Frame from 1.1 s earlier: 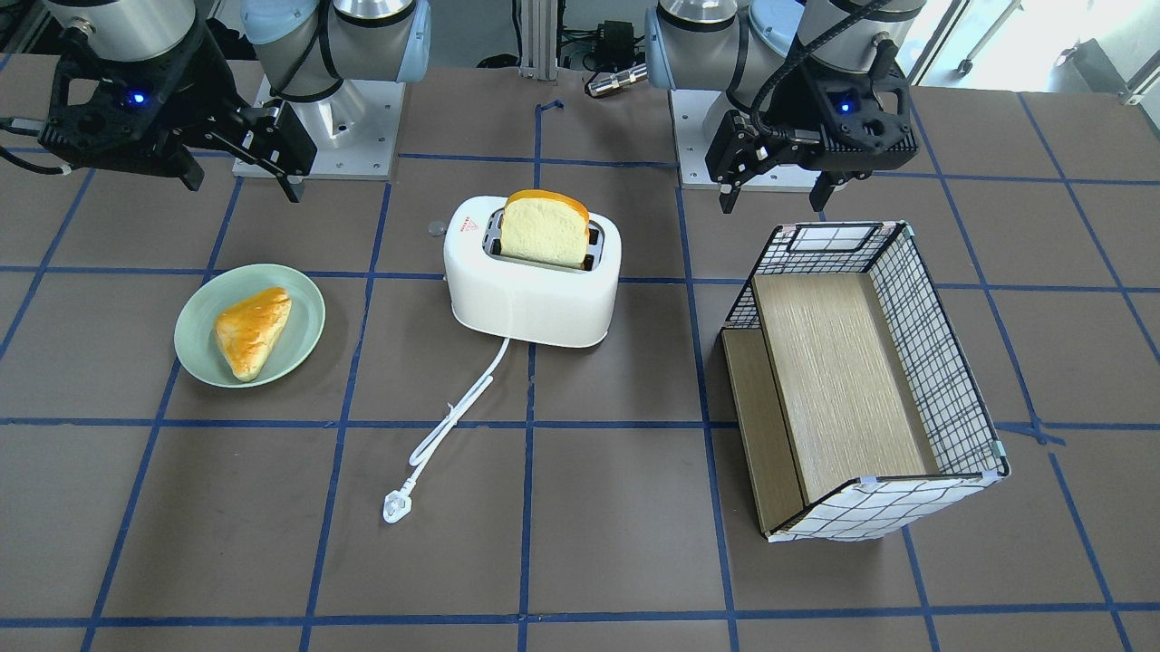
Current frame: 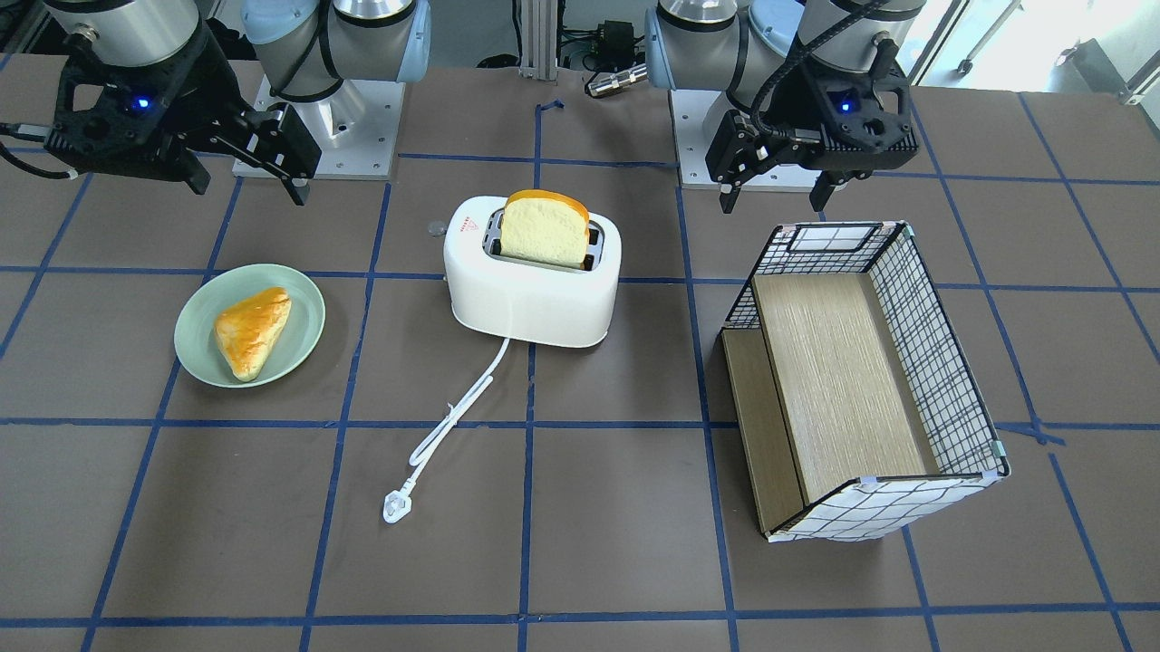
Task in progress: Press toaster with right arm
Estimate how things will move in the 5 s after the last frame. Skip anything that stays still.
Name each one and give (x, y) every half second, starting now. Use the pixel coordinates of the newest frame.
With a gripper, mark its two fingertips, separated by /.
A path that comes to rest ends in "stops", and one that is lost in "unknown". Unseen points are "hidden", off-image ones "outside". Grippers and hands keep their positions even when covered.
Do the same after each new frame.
robot's right gripper: (301, 199)/(209, 187) (302, 195)/(211, 184) (314, 188)/(247, 182) (347, 187)/(339, 187) (380, 194)/(380, 194) (415, 221)/(414, 221) (427, 225)/(427, 225) (435, 223)/(434, 223) (436, 227)/(436, 227) (438, 234)/(438, 234) (435, 239)/(435, 239)

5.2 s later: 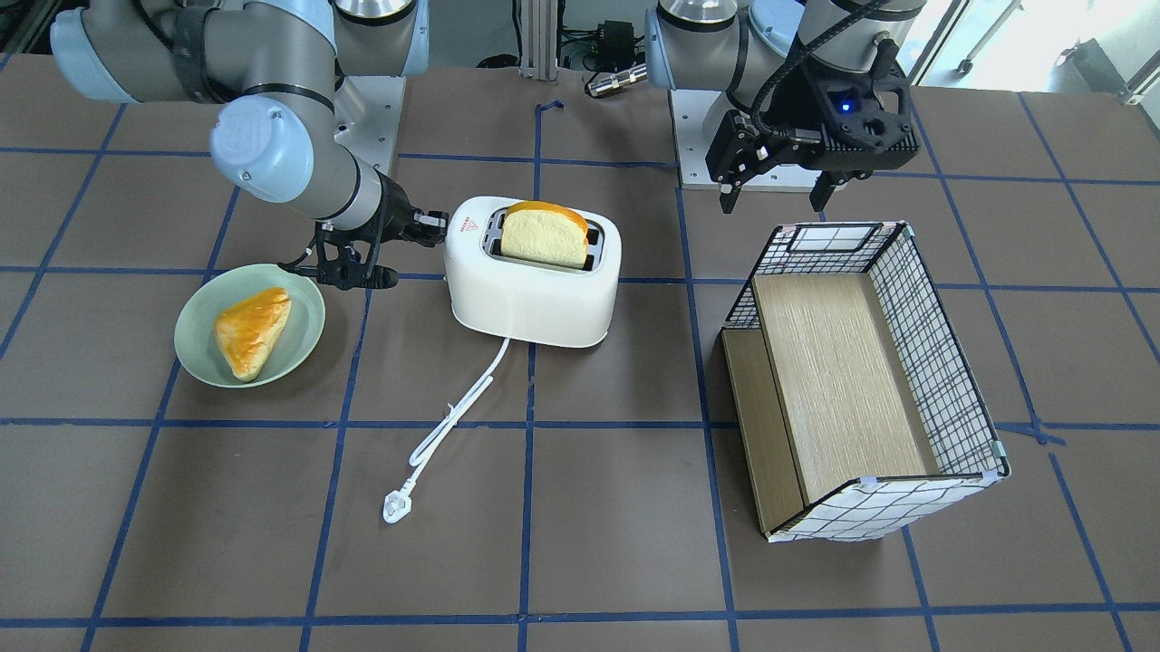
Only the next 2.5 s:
robot's right gripper: (430, 240)/(430, 240) (409, 238)/(372, 234) (339, 228)/(253, 221) (279, 191)/(183, 185) (272, 165)/(175, 158) (269, 161)/(171, 154)

